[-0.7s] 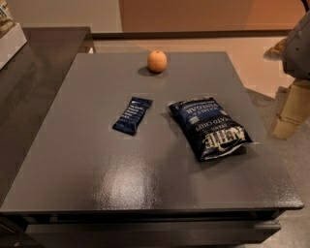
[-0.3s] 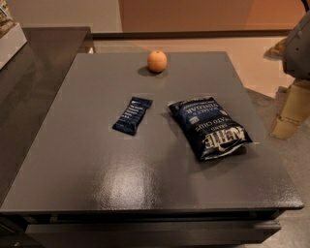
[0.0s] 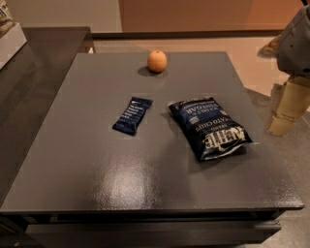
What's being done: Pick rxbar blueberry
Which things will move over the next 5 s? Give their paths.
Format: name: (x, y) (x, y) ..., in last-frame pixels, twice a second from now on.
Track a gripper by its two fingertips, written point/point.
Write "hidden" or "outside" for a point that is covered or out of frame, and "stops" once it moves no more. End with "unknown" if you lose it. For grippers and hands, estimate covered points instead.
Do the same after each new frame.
robot gripper: (273, 137)/(259, 53) (252, 128)/(231, 49) (229, 120)/(200, 49) (204, 114)/(168, 51) (188, 113)/(146, 59) (177, 115)/(129, 69) (167, 117)/(112, 79) (166, 120)/(110, 86) (165, 123)/(109, 93) (156, 123)/(116, 104) (148, 118)/(123, 105)

